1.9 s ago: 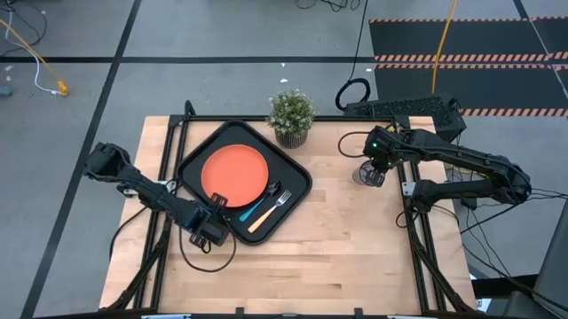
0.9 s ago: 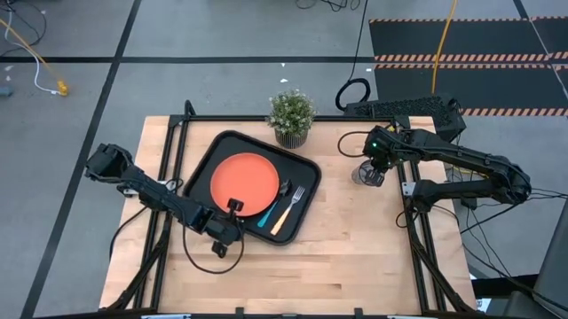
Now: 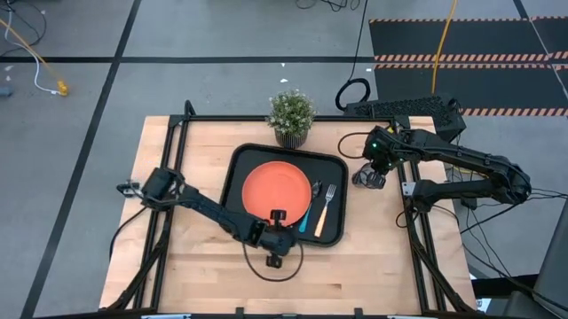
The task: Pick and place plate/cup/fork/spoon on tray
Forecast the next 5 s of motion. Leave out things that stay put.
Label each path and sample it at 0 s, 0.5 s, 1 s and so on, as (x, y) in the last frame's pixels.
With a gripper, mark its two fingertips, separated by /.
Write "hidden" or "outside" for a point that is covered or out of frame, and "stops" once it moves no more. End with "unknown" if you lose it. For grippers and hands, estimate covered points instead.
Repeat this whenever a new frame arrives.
black tray: (283, 195) (280, 200) (278, 210) stops
orange plate: (277, 193) (272, 200) (271, 211) stops
spoon with blue handle: (311, 206) (307, 208) (306, 220) stops
fork with peach handle: (325, 211) (322, 211) (322, 223) stops
clear grey cup: (366, 176) (364, 171) (365, 170) (366, 170) (367, 171) (362, 171) (358, 170) (347, 170) (313, 168) (279, 167) (260, 166)
robot's left gripper: (289, 238)/(289, 241) (292, 243)/(292, 247) (292, 256)/(292, 260) (291, 254)/(291, 258) (291, 254)/(291, 258) (291, 255)/(292, 262) (294, 253)/(294, 264) (281, 212)/(283, 223) (252, 183)/(257, 194) (245, 165)/(251, 172) (239, 160)/(246, 168)
robot's right gripper: (371, 165)/(371, 165) (369, 159)/(369, 159) (370, 157)/(370, 157) (370, 157)/(370, 157) (373, 159)/(373, 159) (373, 159)/(373, 159) (370, 160)/(370, 160) (351, 159)/(351, 159) (307, 156)/(307, 156) (276, 157)/(276, 157) (255, 150)/(255, 150)

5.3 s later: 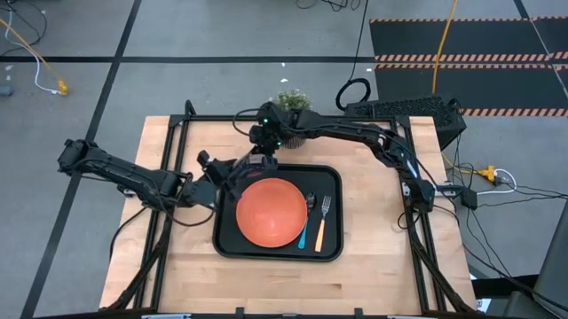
clear grey cup: (256, 165) (256, 167) (257, 169) (274, 169) (290, 168) (300, 168) stops
robot's left gripper: (237, 160)/(244, 168) (234, 159)/(240, 167) (234, 159)/(240, 167) (234, 159)/(240, 167) (234, 159)/(241, 168) (235, 160)/(241, 168) (236, 160)/(242, 168) (262, 168)/(266, 179) (282, 165)/(282, 176) (290, 173)/(286, 182) (290, 167)/(284, 175)
robot's right gripper: (252, 152)/(252, 152) (249, 152)/(249, 152) (255, 157)/(255, 157) (269, 159)/(269, 159) (291, 157)/(291, 157) (302, 160)/(302, 160) (304, 162)/(305, 154) (325, 148)/(328, 138) (332, 151)/(336, 143) (335, 156)/(338, 147) (338, 147)/(342, 138)

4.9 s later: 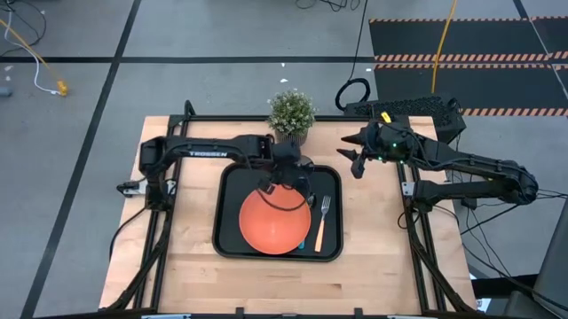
clear grey cup: (301, 170) (298, 171) (296, 168) (278, 163) (255, 163) (239, 168) (237, 172) stops
robot's left gripper: (290, 168)/(285, 177) (290, 170)/(285, 178) (287, 164)/(287, 164) (250, 169)/(250, 169) (239, 174)/(239, 174) (232, 185)/(232, 185) (233, 182)/(233, 186) (232, 179)/(232, 183) (240, 179)/(240, 184) (257, 198)/(256, 203) (251, 203)/(251, 207)

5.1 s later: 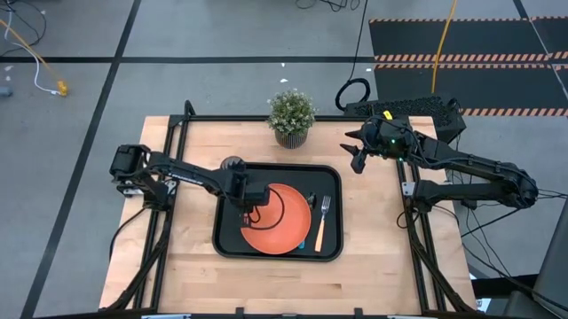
robot's left gripper: (250, 202)/(250, 207) (244, 202)/(243, 206) (244, 204)/(244, 208) (258, 211)/(258, 215) (245, 222)/(245, 227) (238, 217)/(238, 221) (241, 215)/(241, 219) (273, 191)/(273, 196) (289, 155)/(290, 161) (264, 147)/(265, 152) (241, 140)/(242, 145)
robot's right gripper: (341, 142)/(346, 133) (341, 142)/(346, 133) (341, 142)/(346, 133) (341, 142)/(346, 133) (341, 142)/(346, 133) (341, 142)/(346, 133) (341, 142)/(346, 133) (333, 166)/(332, 155) (339, 160)/(342, 150) (335, 179)/(338, 169) (331, 214)/(338, 207)

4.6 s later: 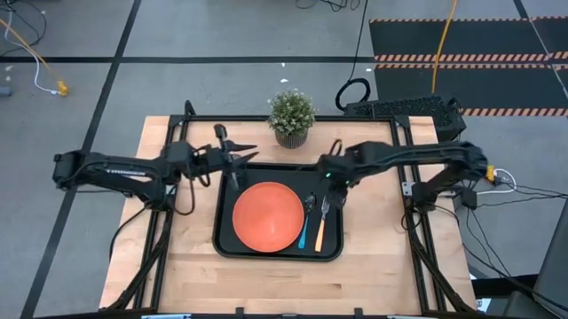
robot's left gripper: (257, 147)/(259, 152) (237, 138)/(239, 143) (235, 147)/(236, 152) (226, 158)/(227, 163) (222, 162)/(222, 167) stops
robot's right gripper: (334, 186)/(338, 177) (327, 215)/(336, 209) (313, 223)/(322, 219) (319, 225)/(329, 223) (322, 220)/(332, 220) (318, 221)/(325, 221) (313, 224)/(320, 224) (321, 225)/(328, 224) (323, 221)/(330, 220) (314, 214)/(321, 214) (309, 217)/(316, 217)

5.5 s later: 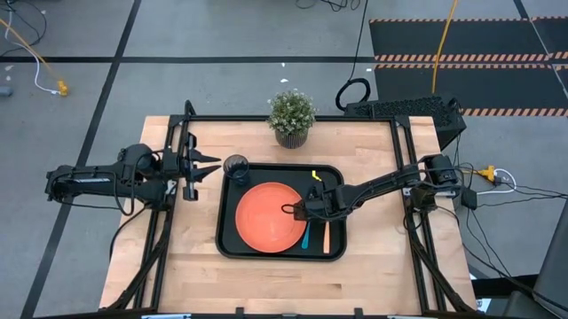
robot's right gripper: (306, 215)/(313, 215) (304, 217)/(311, 217) (304, 217)/(309, 217) (305, 217)/(307, 217) (306, 219)/(308, 219) (314, 215)/(316, 215) (334, 218)/(336, 218) (336, 214)/(336, 214) (346, 206)/(346, 206) (338, 199)/(338, 199) (334, 208)/(334, 208)

